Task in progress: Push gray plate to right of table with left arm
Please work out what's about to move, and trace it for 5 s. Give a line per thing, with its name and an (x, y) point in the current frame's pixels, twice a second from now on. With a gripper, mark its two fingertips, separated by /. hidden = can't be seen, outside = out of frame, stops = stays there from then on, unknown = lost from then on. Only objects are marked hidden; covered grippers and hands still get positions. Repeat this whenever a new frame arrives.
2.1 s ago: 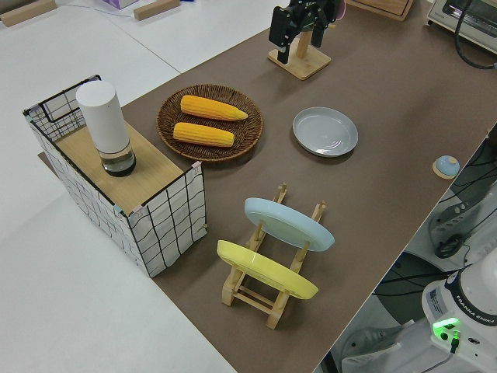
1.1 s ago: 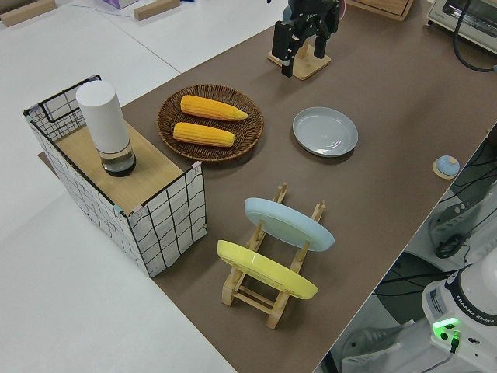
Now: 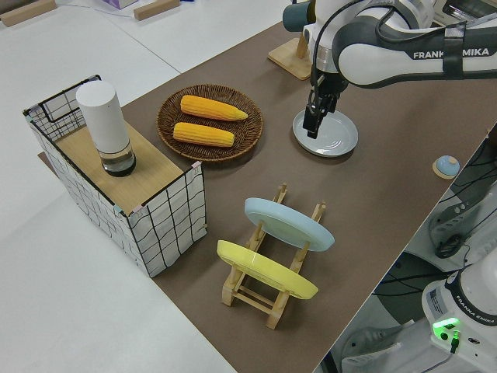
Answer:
gray plate: (325, 132) (325, 132) (326, 132) (327, 131) (329, 130) (331, 129) (333, 128) (344, 122) (360, 112) (373, 105) (383, 100)
black robot gripper: (312, 137)/(331, 111) (317, 148)/(333, 122) (322, 157)/(335, 132) (322, 156)/(333, 137) (323, 155)/(330, 142) (324, 154)/(329, 146) (327, 152)/(330, 147) (339, 145)/(342, 140) (358, 133)/(361, 129) (373, 125)/(375, 121) (383, 121)/(385, 116)

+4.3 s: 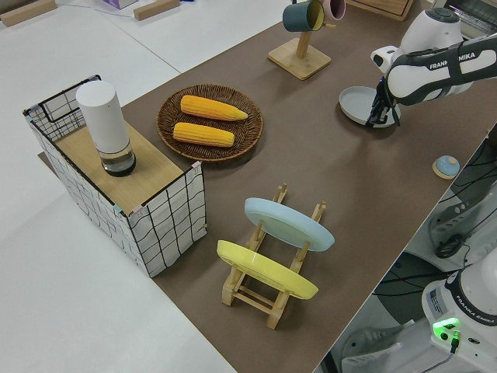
gray plate: (369, 107) (379, 103) (388, 98) (397, 93) (404, 89) (411, 84) (416, 80) (417, 78) stops
black robot gripper: (368, 127)/(370, 123) (378, 123)/(381, 118) (389, 118)/(391, 114) (398, 114)/(401, 109) (406, 109)/(408, 105) (414, 104)/(415, 100) (420, 101)/(421, 96) (420, 104)/(420, 93) (421, 107)/(419, 91) (407, 98)/(407, 79) (376, 75)/(383, 58)

